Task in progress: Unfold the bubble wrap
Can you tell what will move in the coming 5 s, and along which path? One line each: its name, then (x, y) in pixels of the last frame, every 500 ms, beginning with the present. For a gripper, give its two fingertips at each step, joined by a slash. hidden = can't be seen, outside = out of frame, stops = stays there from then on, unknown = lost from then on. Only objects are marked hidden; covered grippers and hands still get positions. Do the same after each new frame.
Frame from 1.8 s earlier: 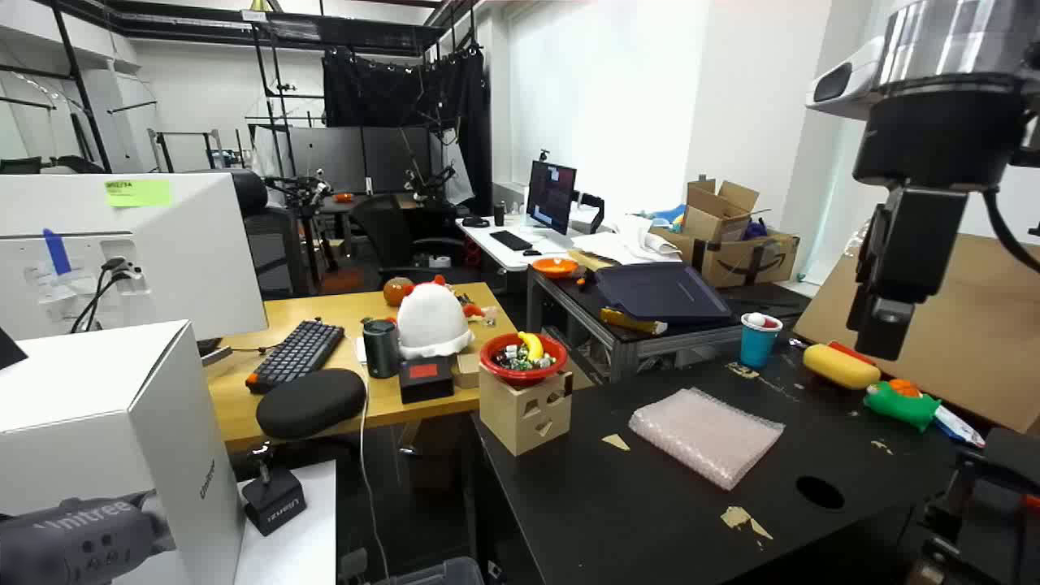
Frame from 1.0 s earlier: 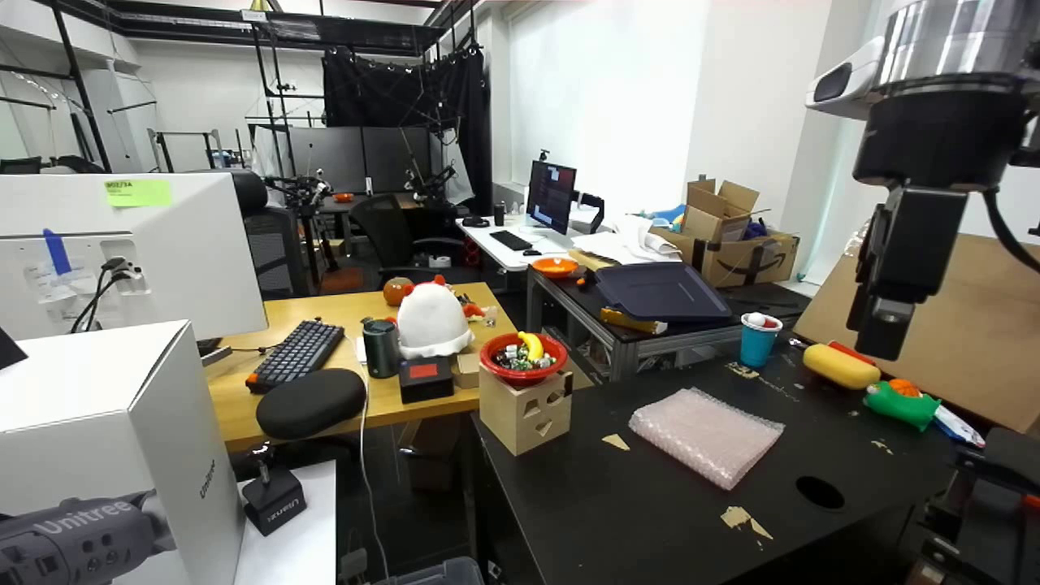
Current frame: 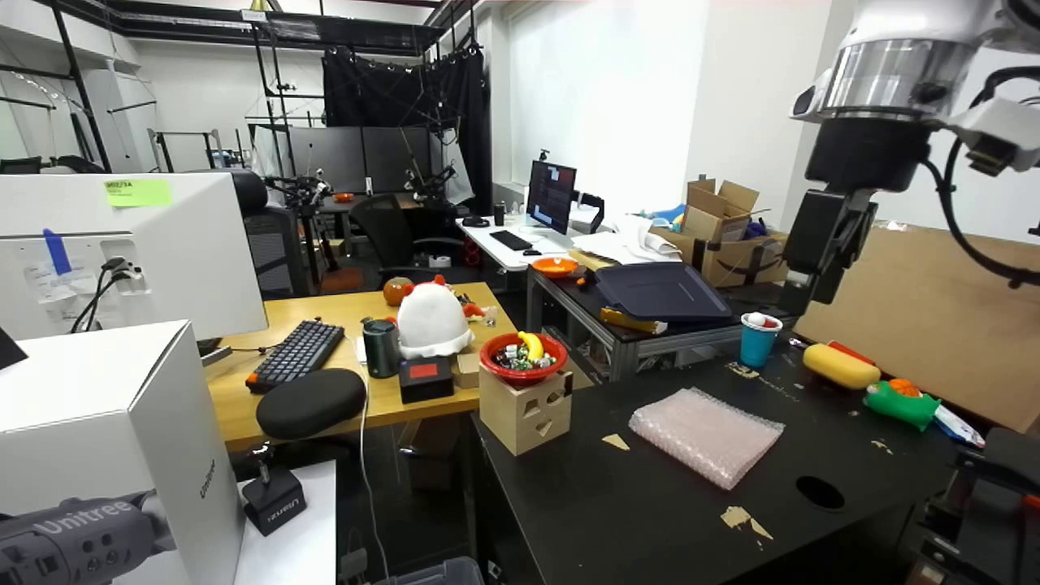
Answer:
gripper: (814, 302)/(791, 312) (779, 308)/(742, 315) (772, 312)/(738, 324) (777, 303)/(741, 316) (761, 308)/(725, 320) (727, 326)/(689, 335) (734, 322)/(701, 332) (735, 323)/(709, 332) (728, 333)/(706, 342) (730, 344)/(709, 353) (728, 352)/(707, 360)

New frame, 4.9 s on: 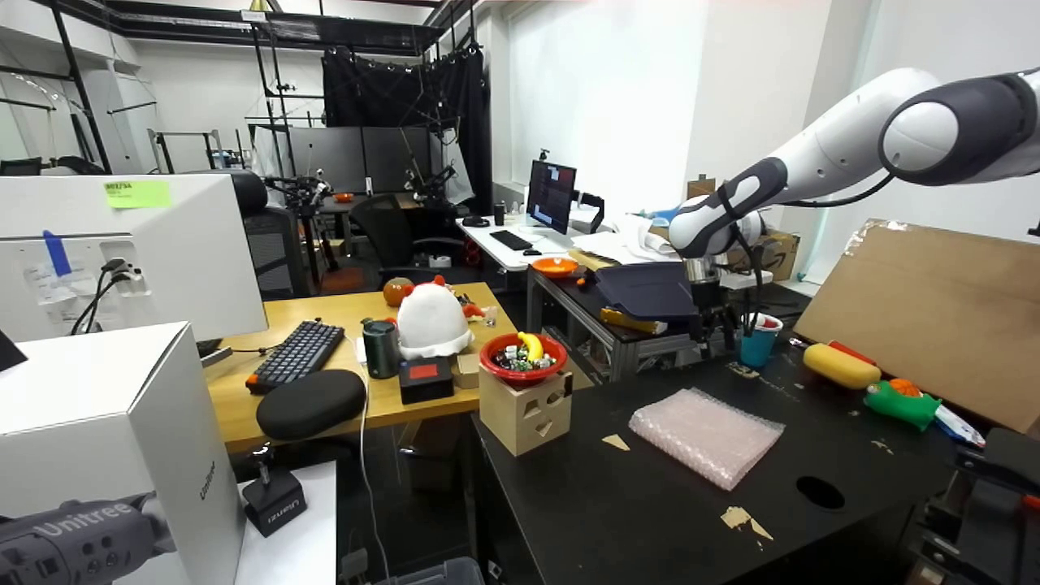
gripper: (729, 350)/(708, 359) (723, 359)/(701, 367) (725, 364)/(703, 372) (730, 380)/(707, 386) (726, 396)/(703, 400) (734, 408)/(711, 413) (734, 403)/(711, 407) (734, 407)/(711, 412) (734, 416)/(711, 421) (732, 421)/(717, 424) (726, 419)/(725, 420)

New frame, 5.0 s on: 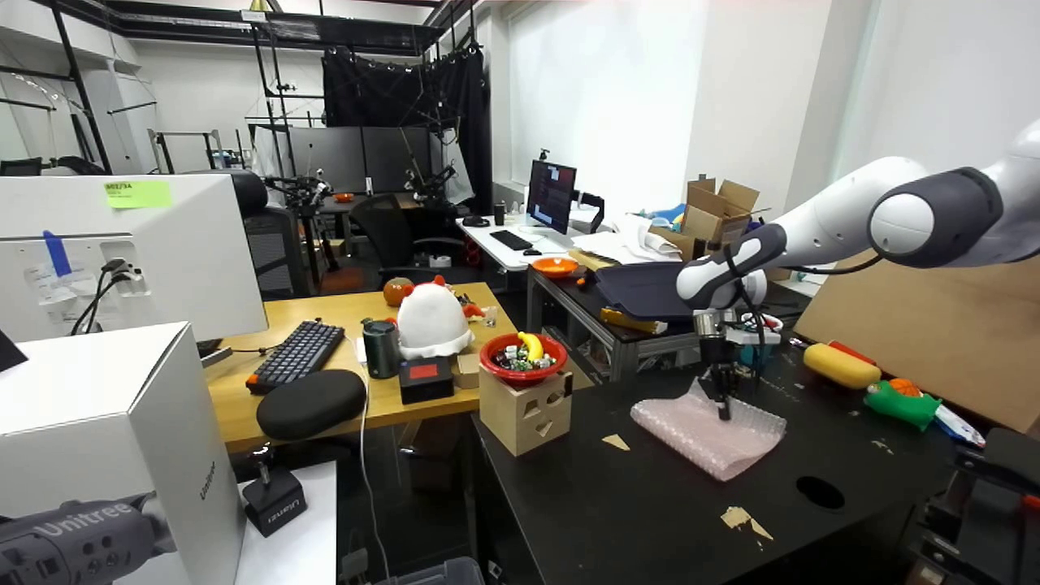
pink bubble wrap sheet: (709, 431) (719, 412) (720, 403) (717, 392) (715, 382) (713, 378) (704, 376) (690, 376) (678, 379) (673, 382) (667, 392)
gripper: (726, 419)/(725, 420) (737, 398)/(735, 398) (737, 384)/(736, 384) (730, 358)/(729, 359) (723, 340)/(722, 341) (716, 332)/(715, 332) (697, 331)/(696, 332) (684, 331)/(683, 332) (673, 337)/(672, 338) (666, 343)/(664, 345) (687, 337)/(673, 349)

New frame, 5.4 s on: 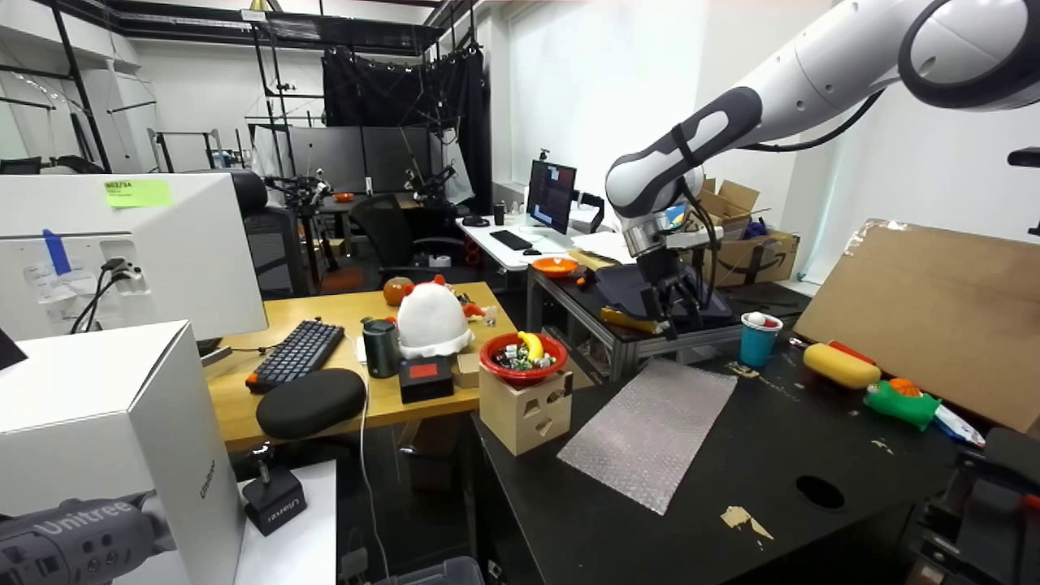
pink bubble wrap sheet: (652, 432) (652, 432) (652, 432) (652, 432) (652, 432) (652, 432) (655, 431) (661, 430) (675, 428) (692, 428) (695, 427)
gripper: (695, 328)/(673, 340) (681, 329)/(654, 337) (671, 345)/(644, 352) (673, 372)/(646, 381) (676, 388)/(650, 399) (673, 386)/(652, 399) (679, 391)/(660, 404) (692, 393)/(670, 405) (719, 396)/(691, 407) (742, 404)/(709, 411) (741, 371)/(706, 377)

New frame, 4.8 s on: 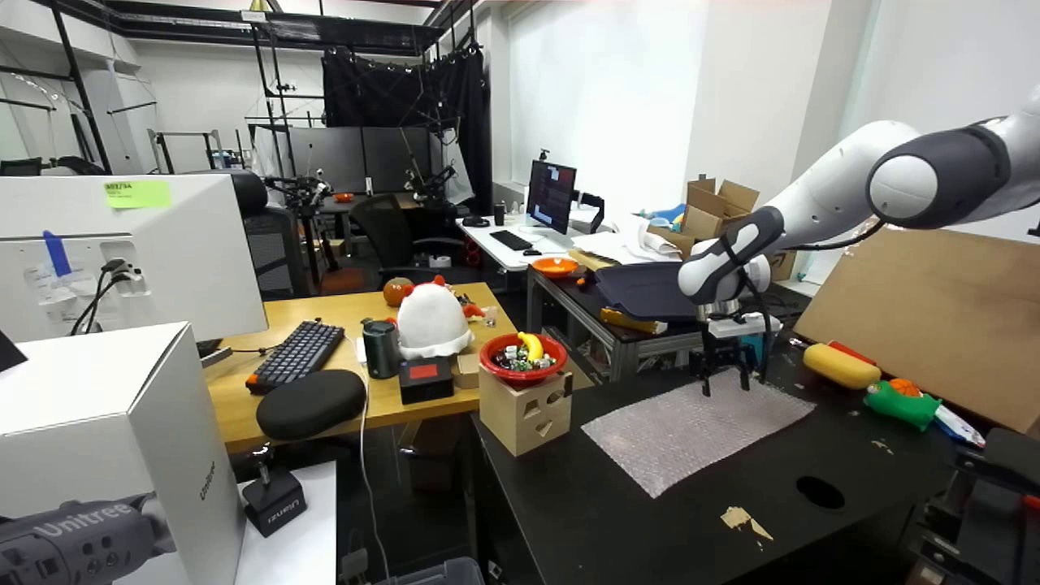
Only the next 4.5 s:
gripper: (743, 390)/(708, 396) (736, 349)/(699, 354) (723, 341)/(683, 348) (724, 328)/(681, 333) (760, 305)/(716, 308) (821, 285)/(785, 291) (841, 262)/(811, 269) (807, 259)/(778, 267) (755, 252)/(717, 260) (749, 253)/(709, 260)

